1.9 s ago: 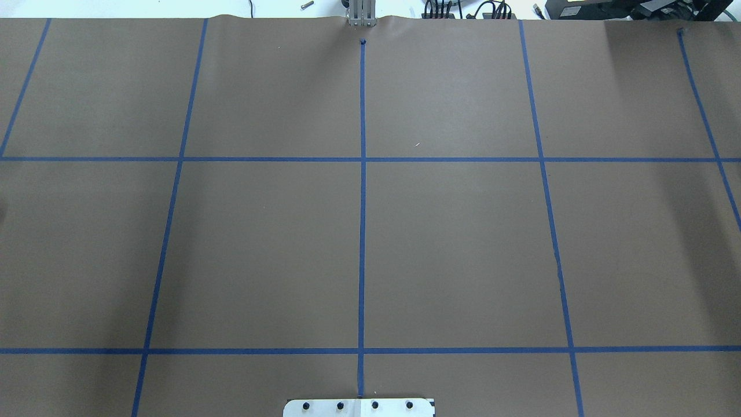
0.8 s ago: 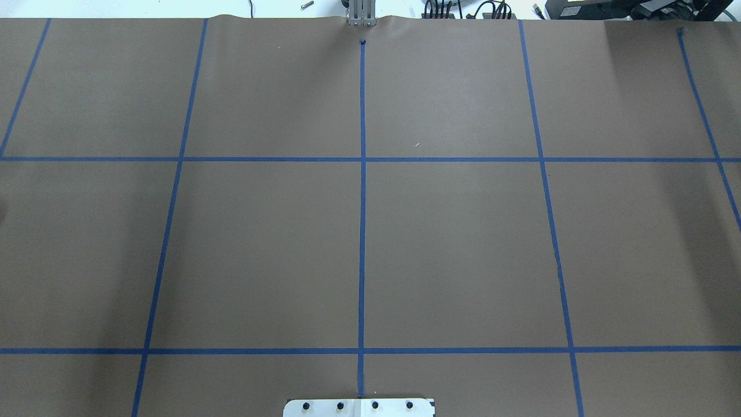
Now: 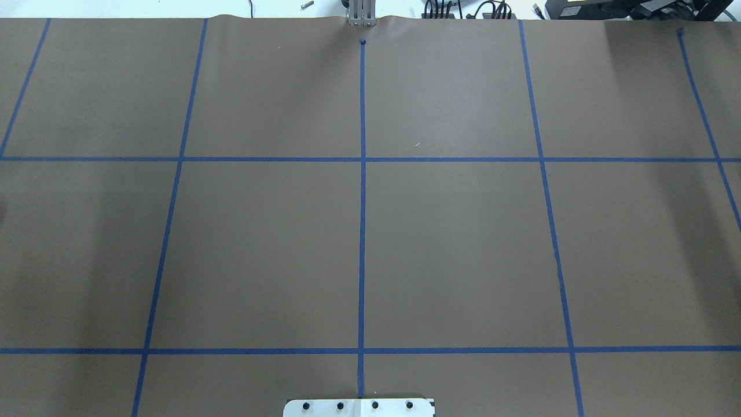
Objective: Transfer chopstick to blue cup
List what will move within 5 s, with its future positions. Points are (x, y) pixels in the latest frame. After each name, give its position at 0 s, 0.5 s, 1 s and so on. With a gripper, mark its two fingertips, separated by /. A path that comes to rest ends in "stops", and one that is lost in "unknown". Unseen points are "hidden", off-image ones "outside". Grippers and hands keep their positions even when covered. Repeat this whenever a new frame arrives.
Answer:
blue cup: hidden hidden hidden hidden hidden hidden hidden hidden (1, 87) (45, 68) (138, 63)
robot's left gripper: outside outside outside outside outside outside outside outside outside (29, 66)/(31, 65) (181, 88)/(183, 87)

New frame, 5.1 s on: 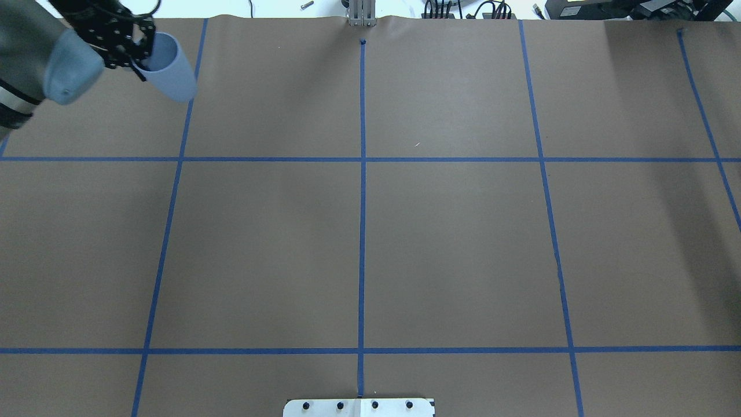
blue cup: (167, 66) (325, 149) (355, 168) (364, 174) stops
robot's left gripper: (214, 101)/(217, 101) (307, 158)/(309, 157) (336, 177)/(338, 176) (346, 182)/(348, 181) (336, 174)/(359, 166) (291, 128)/(340, 111) (225, 119)/(278, 101) (202, 105)/(256, 86) (153, 74)/(210, 60) (102, 51)/(162, 41) (63, 36)/(125, 29)

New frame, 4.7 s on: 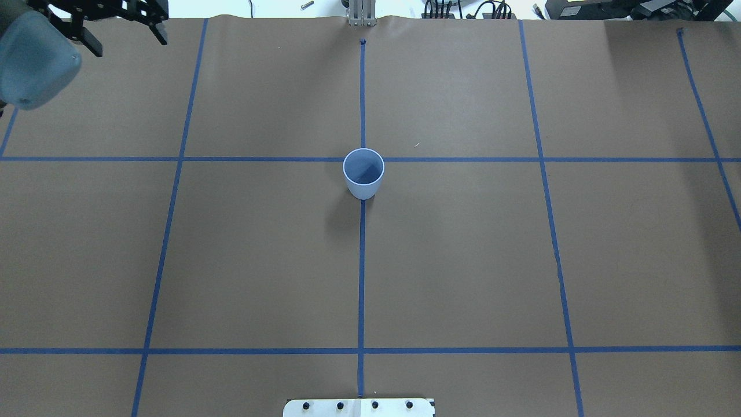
pink chopstick: hidden hidden hidden hidden hidden hidden hidden hidden hidden (572, 68) (486, 71)
robot's left gripper: (78, 41)/(138, 32) (62, 36)/(123, 29) (63, 36)/(124, 29) (64, 36)/(125, 29) (66, 38)/(127, 30) (67, 38)/(128, 30) (67, 39)/(127, 31) (69, 43)/(129, 34) (62, 41)/(122, 31) outside outside
robot's right gripper: outside outside outside outside outside outside outside outside outside (667, 62)/(671, 67) (460, 78)/(465, 82)

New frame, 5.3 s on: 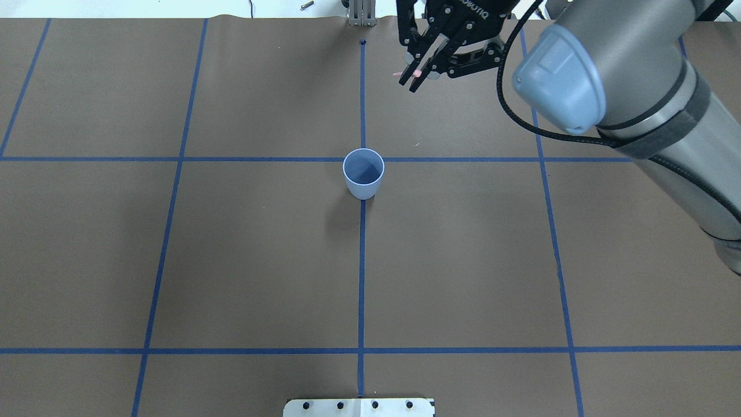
pink chopstick: (406, 74) (388, 115) (370, 157) (367, 167) (368, 172) (366, 181) stops
robot's right gripper: (403, 85)/(409, 89) (356, 139)/(362, 142) (355, 167)/(360, 170) (361, 170)/(366, 172) (361, 169)/(366, 172) (352, 157)/(376, 169) (461, 98)/(507, 119) (639, 108)/(686, 107) (724, 135)/outside outside outside

